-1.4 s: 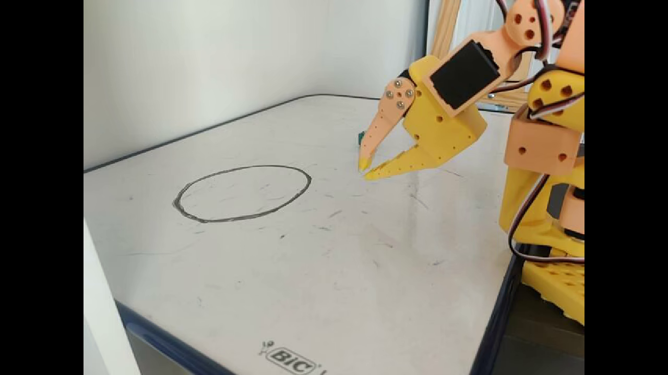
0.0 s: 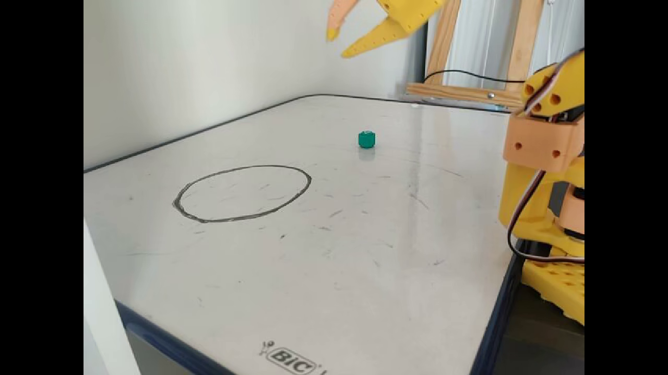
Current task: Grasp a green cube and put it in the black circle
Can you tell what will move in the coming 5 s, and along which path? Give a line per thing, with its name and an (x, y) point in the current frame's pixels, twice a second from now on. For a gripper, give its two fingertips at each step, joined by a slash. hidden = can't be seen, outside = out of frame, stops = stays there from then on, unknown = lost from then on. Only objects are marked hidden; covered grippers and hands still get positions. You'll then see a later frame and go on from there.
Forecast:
green cube: (366, 140) (366, 140) (366, 140) (366, 140) (366, 140) (366, 140) (366, 140) (368, 140) (367, 135) (303, 119) (254, 119)
gripper: (343, 54)/(337, 47) (368, 75)/(365, 71) (372, 100)/(368, 95) (364, 117)/(360, 111) (365, 126)/(357, 118) (371, 131)/(363, 124) (374, 136)/(366, 129) (373, 143)/(365, 136) (372, 142)/(368, 139) (311, 89)/(307, 85) (249, 143)/(244, 138)

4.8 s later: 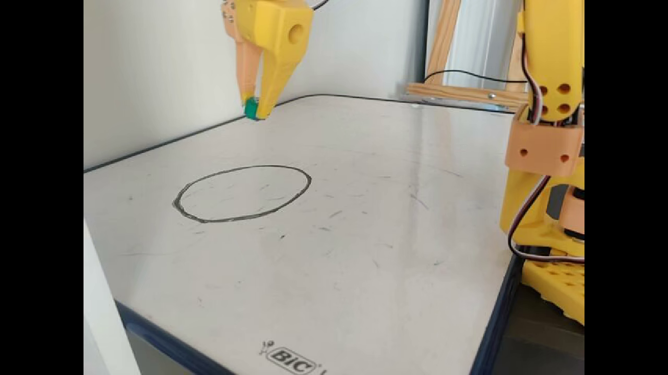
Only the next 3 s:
green cube: (255, 109) (252, 134) (249, 158) (246, 182) stops
gripper: (262, 115)/(257, 110) (249, 180)/(242, 176) (251, 182)/(246, 178) (255, 175)/(241, 166) (300, 21)/(299, 20) (363, 124)/(362, 124) (368, 174)/(368, 174)

